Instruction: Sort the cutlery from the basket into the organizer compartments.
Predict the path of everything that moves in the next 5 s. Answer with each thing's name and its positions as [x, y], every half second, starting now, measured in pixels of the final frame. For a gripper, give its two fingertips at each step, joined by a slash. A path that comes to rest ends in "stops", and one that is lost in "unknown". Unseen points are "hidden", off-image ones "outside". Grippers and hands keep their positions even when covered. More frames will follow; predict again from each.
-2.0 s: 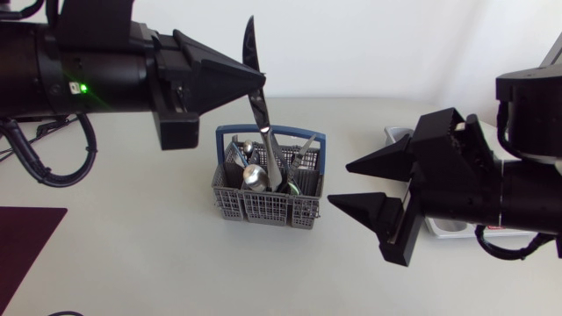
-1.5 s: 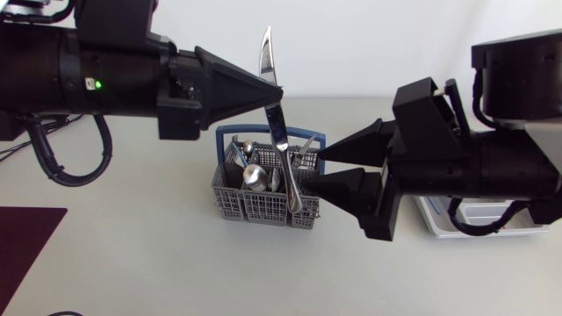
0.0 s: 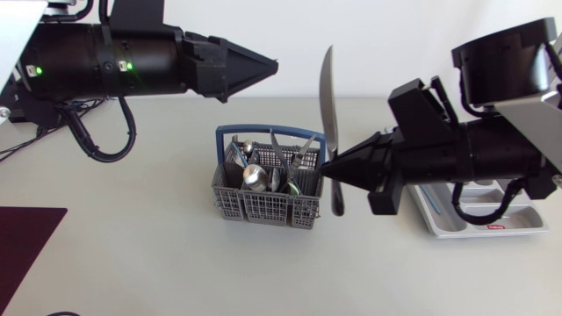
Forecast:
pointed steel knife: [331, 132] [414, 136] [483, 139] [499, 142] [515, 144] [514, 149] [502, 155] [489, 162] stops
robot's left gripper: [261, 72]/[281, 79] [282, 118]/[304, 140] [287, 133]/[303, 158] [289, 144]/[302, 169] [292, 159]/[303, 180] [294, 167]/[302, 184] [296, 171]/[302, 183] [300, 175]/[301, 178] [301, 178]/[302, 179] [296, 175]/[296, 176] [295, 171]/[295, 171]
robot's right gripper: [320, 171]/[321, 170] [415, 153]/[416, 152] [468, 164]/[469, 164] [486, 166]/[487, 166] [506, 159]/[507, 159] [495, 163]/[497, 163] [483, 165]/[484, 165] [473, 167]/[492, 166] [474, 169]/[505, 167] [469, 164]/[502, 161] [464, 167]/[497, 163]

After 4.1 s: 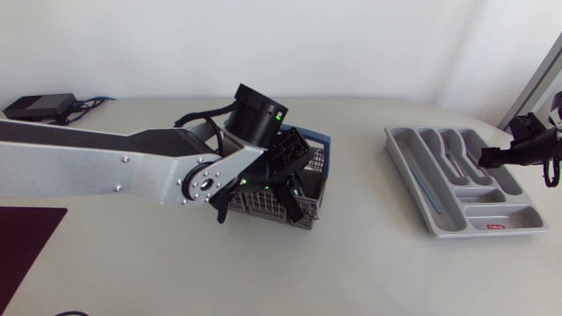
robot's left gripper: [299, 179]/[300, 179] [296, 174]/[296, 175] [294, 170]/[295, 170] [294, 167]/[294, 168] [288, 165]/[292, 171] [272, 145]/[277, 153] [260, 144]/[266, 152] [255, 147]/[261, 155] [245, 175]/[250, 184] [253, 179]/[257, 188] [250, 170]/[254, 178]
robot's right gripper: [476, 166]/[508, 164] [469, 163]/[502, 159] [464, 168]/[496, 164] [461, 172]/[493, 169] [461, 172]/[493, 168] [464, 168]/[497, 163] [462, 147]/[498, 138] [450, 157]/[485, 146] [422, 173]/[455, 157] [404, 194]/[434, 175] [401, 198]/[430, 179]

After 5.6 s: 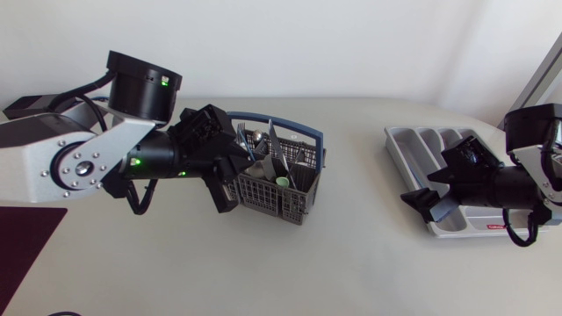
large steel spoon: [263, 178] [263, 178] [265, 178] [262, 162] [244, 112] [231, 66] [268, 97] [306, 128] [323, 144] [325, 147] [332, 152]
robot's left gripper: [249, 162]/[253, 171] [254, 177]/[258, 186] [267, 180]/[268, 182] [261, 168]/[262, 168] [255, 123]/[255, 124] [222, 39]/[222, 39] [281, 68]/[282, 68] [314, 119]/[314, 119] [323, 136]/[323, 136] [325, 135]/[325, 135] [322, 121]/[328, 122]
robot's right gripper: [399, 200]/[427, 180] [385, 202]/[412, 179] [383, 208]/[410, 185] [380, 209]/[407, 185] [376, 212]/[403, 186] [373, 202]/[402, 170] [366, 186]/[395, 150] [335, 176]/[362, 141] [312, 168]/[334, 140] [310, 162]/[316, 153] [312, 161]/[312, 161]

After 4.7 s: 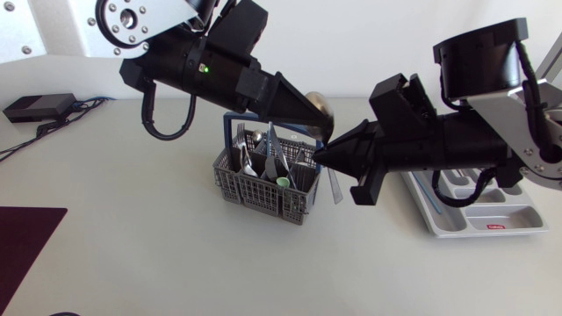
large steel spoon: [326, 146] [335, 155] [378, 149] [421, 143] [454, 140] [446, 147] [444, 155] [442, 156] [442, 156] hidden hidden
robot's left gripper: [326, 131]/[326, 131] [312, 106]/[321, 107] [278, 95]/[295, 105] [264, 107]/[281, 121] [253, 109]/[270, 124] [249, 104]/[267, 119] [247, 103]/[265, 119] [249, 121]/[265, 141] [251, 153]/[261, 176] [264, 162]/[272, 185] [269, 175]/[273, 188]
robot's right gripper: [311, 160]/[313, 157] [321, 168]/[321, 168] [400, 139]/[400, 139] [443, 137]/[443, 137] [451, 139]/[451, 139] [442, 148]/[442, 148] [435, 156]/[442, 155] [437, 137]/[462, 134] [419, 153]/[451, 143] [388, 176]/[419, 159] [377, 183]/[407, 165]

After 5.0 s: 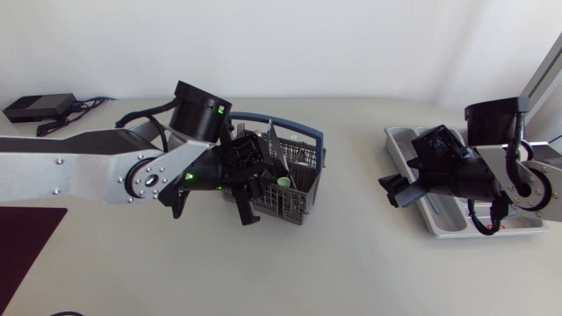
round-tipped steel knife: [275, 181] [275, 177] [270, 157] [276, 137] [282, 124] [294, 135] [306, 147] [302, 147] [353, 148] [432, 140] [481, 139]
robot's left gripper: [269, 175]/[273, 188] [276, 178]/[276, 181] [269, 151]/[269, 151] [265, 102]/[265, 102] [290, 130]/[290, 130] [305, 145]/[305, 145] [310, 143]/[310, 143] [305, 134]/[305, 134] [254, 60]/[270, 67] [271, 125]/[285, 146] [276, 129]/[289, 153]
robot's right gripper: [377, 183]/[407, 165] [372, 185]/[401, 167] [365, 190]/[394, 168] [349, 190]/[378, 159] [331, 200]/[352, 162] [310, 195]/[326, 166] [299, 191]/[305, 178] [300, 186]/[301, 184] [346, 180]/[347, 179] [434, 161]/[435, 160] [482, 151]/[484, 151]

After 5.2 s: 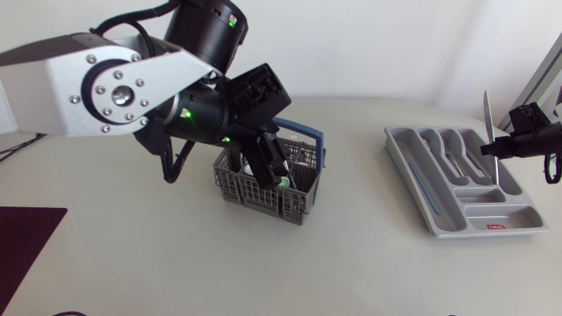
round-tipped steel knife: [492, 140] [490, 148] [490, 157] [491, 161] [491, 162] [492, 163] hidden hidden hidden [492, 163] hidden
green plastic spoon: [287, 191] [287, 191] [287, 191] [288, 191] [288, 191] [289, 191] [291, 190] [288, 165] [314, 165] [335, 176] [338, 177]
robot's left gripper: [277, 137]/[289, 162] [274, 151]/[283, 176] [275, 165]/[282, 190] [278, 175]/[282, 196] [279, 178]/[282, 192] [280, 185]/[281, 190] [280, 182]/[280, 182] [276, 155]/[276, 155] [292, 140]/[293, 140] [314, 158]/[314, 158] [315, 165]/[315, 165]
robot's right gripper: [487, 153]/[488, 152] [491, 156]/[493, 155] [482, 173]/[484, 173] [477, 167]/[503, 165] [472, 157]/[509, 151] [442, 157]/[480, 145] [408, 172]/[444, 152] [386, 187]/[420, 158] [358, 191]/[389, 156] [336, 189]/[358, 162] [327, 184]/[338, 171]

